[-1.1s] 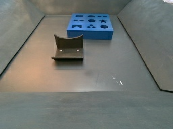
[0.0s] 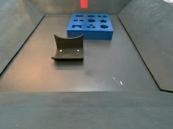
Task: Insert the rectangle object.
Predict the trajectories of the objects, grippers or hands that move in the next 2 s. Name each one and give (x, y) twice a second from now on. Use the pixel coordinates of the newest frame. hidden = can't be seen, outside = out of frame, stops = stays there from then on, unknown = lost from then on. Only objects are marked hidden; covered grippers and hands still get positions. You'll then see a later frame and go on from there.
red rectangular peg: (84, 4) (81, 6) (78, 8) (79, 8) (80, 8)

